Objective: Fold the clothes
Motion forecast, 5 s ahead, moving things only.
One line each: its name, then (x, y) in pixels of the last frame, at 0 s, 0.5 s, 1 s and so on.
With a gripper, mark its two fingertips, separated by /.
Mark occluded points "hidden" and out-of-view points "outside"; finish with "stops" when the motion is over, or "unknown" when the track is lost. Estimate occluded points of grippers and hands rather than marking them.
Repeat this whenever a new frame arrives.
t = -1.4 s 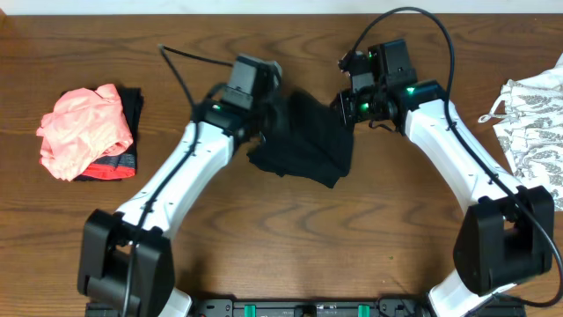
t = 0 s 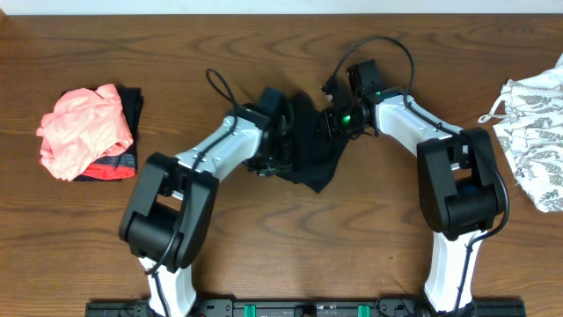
black garment: (304, 143) (303, 142) (303, 141) (303, 141) (303, 141) (306, 141) (298, 136) (251, 109) (187, 84) (116, 79) (90, 98)
robot's left gripper: (281, 169)/(294, 168) (246, 137)/(261, 135) (241, 172)/(264, 153) (246, 165)/(268, 148) (257, 164)/(280, 149) (284, 150)/(300, 141) (287, 147)/(289, 146) (247, 108)/(249, 108) (181, 69)/(182, 68) (85, 77)/(86, 75) (77, 99)/(78, 97)
robot's right gripper: (316, 134)/(316, 134) (334, 90)/(335, 90) (350, 101)/(351, 100) (342, 117)/(342, 117) (328, 130)/(328, 130) (324, 137)/(324, 137) (332, 136)/(333, 136) (363, 106)/(363, 106) (364, 112)/(364, 112) (367, 114)/(367, 114) (368, 117)/(368, 117)

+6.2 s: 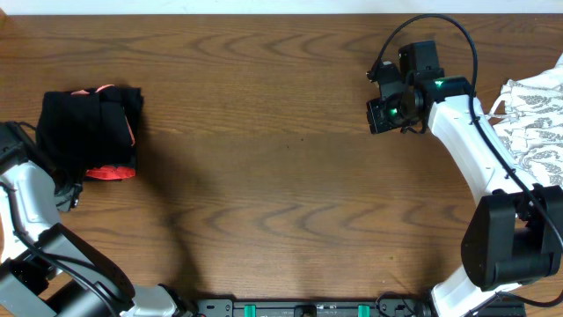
black garment: (84, 130) (86, 130) (87, 130) (85, 127) (84, 126) (95, 138) (98, 141) (93, 144) (84, 132) (79, 130) (79, 130)
pink garment: (84, 131) (86, 132) (87, 132) (86, 131) (85, 130) (96, 142) (99, 144) (97, 144) (88, 133) stops
black shorts with red waistband: (103, 135) (103, 135) (103, 135) (103, 135) (103, 135) (112, 145) (114, 148) (114, 148) (107, 138) (101, 135) (101, 135)
robot's left gripper: (64, 188)/(70, 171) (24, 125)/(27, 121) (48, 98)/(49, 97) (67, 105)/(68, 104) (67, 102)/(68, 101) (63, 113)/(103, 98) (70, 116)/(118, 100) (107, 159)/(144, 141) (96, 147)/(131, 127) (92, 137)/(129, 118) (78, 116)/(125, 99)
robot's right gripper: (370, 118)/(370, 118) (370, 118)/(370, 118) (371, 121)/(371, 121) (375, 121)/(375, 121) (376, 121)/(376, 121) (375, 121)/(382, 119) (365, 112)/(389, 107) (369, 119)/(387, 116) (369, 123)/(388, 120) (367, 121)/(390, 116) (380, 75)/(424, 73)

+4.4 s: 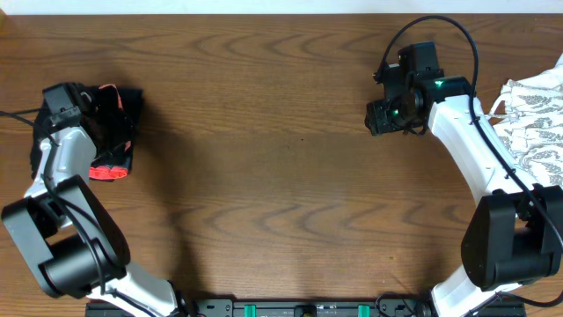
robot's left gripper: (90, 142)/(126, 122) (79, 117)/(125, 100) (102, 95)/(148, 87) (159, 113)/(208, 116) (130, 155)/(191, 162) (138, 166)/(195, 170) stops
robot's right gripper: (367, 123)/(390, 118) (374, 84)/(417, 80) (412, 64)/(459, 68) (443, 102)/(497, 109) (443, 180)/(499, 184) (433, 211)/(486, 216) (433, 217)/(487, 221) (436, 216)/(490, 218) (426, 170)/(478, 167) (413, 178)/(461, 175) (413, 178)/(461, 175)

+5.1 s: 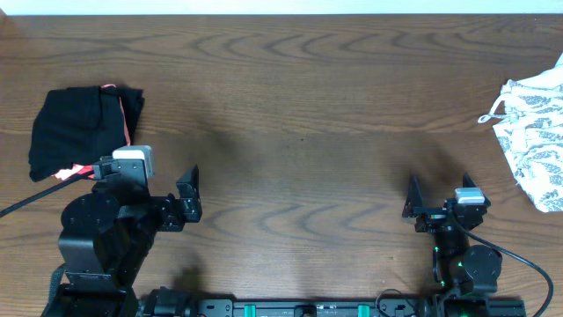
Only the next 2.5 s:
robot's left gripper: (138, 166)/(195, 171) (136, 200)/(191, 202) (137, 193)/(189, 193) (146, 181)/(196, 183) stops

